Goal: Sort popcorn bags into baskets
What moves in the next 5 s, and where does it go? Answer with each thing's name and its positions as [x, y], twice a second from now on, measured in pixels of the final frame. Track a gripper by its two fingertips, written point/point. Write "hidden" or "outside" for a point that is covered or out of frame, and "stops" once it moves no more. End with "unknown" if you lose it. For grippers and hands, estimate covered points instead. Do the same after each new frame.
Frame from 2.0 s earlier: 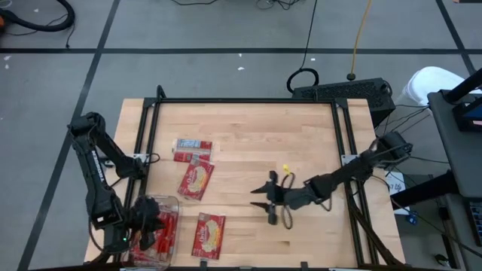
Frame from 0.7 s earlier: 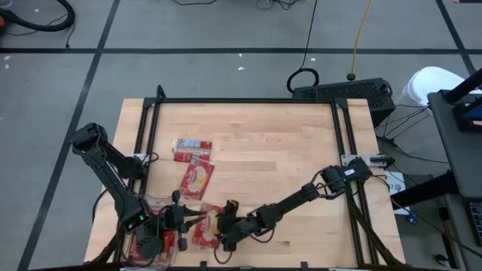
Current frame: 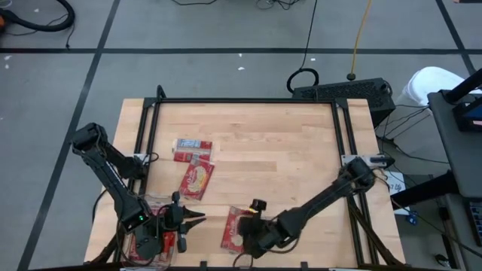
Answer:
red popcorn bag: [237, 230] [238, 230] [240, 228] [248, 222] [254, 209] [254, 203] [252, 202] [249, 206] stops
robot's left gripper: [206, 215]/[206, 219] [207, 215]/[208, 219] [207, 214]/[208, 218] [210, 211]/[211, 214] [227, 205]/[228, 209] [236, 202]/[239, 213] [250, 198]/[252, 211] [245, 205]/[245, 207] [235, 205]/[235, 207] stops
robot's right gripper: [239, 231]/[243, 213] [228, 219]/[231, 203] [244, 210]/[246, 204] [251, 204]/[251, 204] [257, 193]/[257, 193] [258, 192]/[258, 192] [257, 194]/[257, 194] [260, 210]/[260, 209] [257, 214]/[260, 200] [247, 209]/[250, 198] [249, 207]/[249, 206]

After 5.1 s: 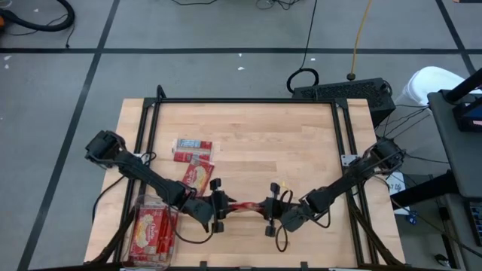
red popcorn bag: [246, 206] [258, 209] [263, 203] [268, 201] [269, 208] [270, 214] [271, 210] [262, 207] [214, 216] [166, 226] [142, 235]
robot's left gripper: [237, 202]/[237, 209] [230, 191]/[233, 205] [242, 198]/[245, 214] [245, 205]/[246, 222] [252, 214]/[252, 232] [262, 218]/[262, 236] [258, 217]/[258, 218] [241, 200]/[241, 201] [178, 205]/[178, 205] [144, 218]/[144, 219] [133, 222]/[133, 223]
robot's right gripper: [251, 208]/[251, 207] [269, 209]/[269, 208] [274, 203]/[274, 202] [282, 203]/[282, 202] [284, 209]/[284, 208] [284, 213]/[284, 211] [288, 209]/[288, 208] [279, 204]/[281, 193] [269, 205]/[272, 193] [267, 197]/[270, 185] [267, 194]/[269, 182]

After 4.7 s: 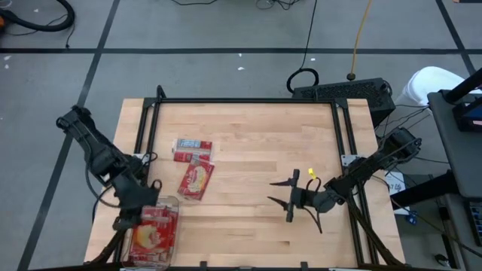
red popcorn bag: [149, 235] [138, 236] [141, 235] [141, 234] [142, 235] [143, 235] [145, 234] stops
robot's left gripper: [141, 223]/[141, 224] [130, 217]/[129, 220] [136, 209]/[137, 216] [131, 216]/[133, 222] [142, 229]/[142, 230] [153, 242]/[153, 243] [157, 236]/[157, 237] [169, 221]/[169, 222] [195, 178]/[195, 179] [196, 172]/[196, 172] [199, 167]/[199, 168]
robot's right gripper: [267, 196]/[270, 184] [266, 193]/[269, 181] [266, 195]/[268, 183] [266, 195]/[268, 183] [266, 198]/[267, 186] [267, 201]/[268, 190] [267, 201]/[268, 190] [256, 194]/[258, 183] [223, 179]/[225, 169] [208, 167]/[211, 155] [209, 168]/[211, 158]

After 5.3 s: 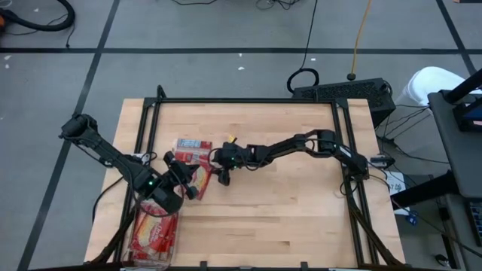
red popcorn bag: [196, 179] [203, 182] [210, 185] [214, 188] [215, 189] [218, 190] [228, 187] [233, 185] [235, 184] [237, 182] [239, 177]
robot's left gripper: [199, 165]/[200, 166] [203, 166]/[203, 167] [203, 167]/[203, 168] [203, 165]/[203, 166] [203, 167]/[204, 168] [203, 165]/[204, 166] [213, 170]/[213, 172] [224, 165]/[227, 175] [231, 175]/[231, 183] [232, 175]/[232, 176] [234, 172]/[234, 173]
robot's right gripper: [210, 171]/[211, 161] [209, 170]/[210, 166] [219, 177]/[219, 177] [240, 198]/[240, 196] [233, 186]/[236, 176] [230, 184]/[231, 180] [240, 175]/[240, 175] [243, 172]/[243, 172] [242, 172]/[242, 172] [251, 171]/[251, 168] [245, 176]/[247, 162]

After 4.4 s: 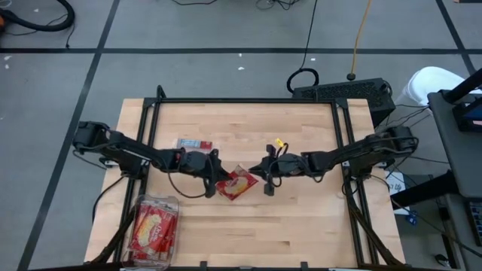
red popcorn bag: [236, 183] [239, 178] [241, 173] [244, 168] [258, 141] [260, 147] [261, 157] [259, 155] [256, 153] [233, 171] [197, 200]
robot's left gripper: [232, 177]/[232, 179] [233, 171]/[233, 172] [235, 170]/[235, 172] [231, 156]/[233, 163] [232, 164]/[235, 172] [250, 167]/[253, 180] [250, 158]/[253, 176] [251, 155]/[252, 162] [251, 156]/[251, 157] [227, 159]/[227, 160] [188, 195]/[188, 196]
robot's right gripper: [247, 170]/[248, 169] [247, 174]/[250, 161] [242, 173]/[243, 167] [250, 167]/[250, 166] [267, 143]/[267, 143] [271, 148]/[271, 148] [272, 157]/[272, 156] [272, 156]/[272, 155] [268, 155]/[268, 150] [254, 171]/[255, 161] [256, 187]/[256, 178]

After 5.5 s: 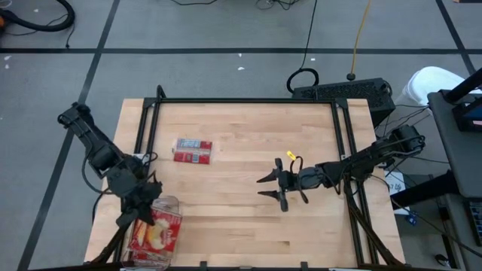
red popcorn bag: [160, 230] [157, 229] [153, 229] [150, 232] [148, 234] stops
robot's left gripper: [156, 224]/[156, 224] [152, 221]/[151, 222] [150, 225]/[149, 226] [145, 226]/[144, 227] [143, 223]/[143, 226] [134, 224]/[136, 230] [134, 227]/[135, 230] [134, 243]/[134, 243] [142, 241]/[142, 241] [172, 227]/[172, 227] [182, 240]/[182, 240]
robot's right gripper: [257, 192]/[256, 182] [257, 192]/[257, 183] [258, 193]/[257, 184] [258, 194]/[257, 184] [258, 194]/[257, 184] [258, 195]/[257, 185] [260, 201]/[259, 191] [260, 201]/[259, 191] [260, 201]/[259, 191] [259, 198]/[258, 188] [259, 196]/[258, 186]

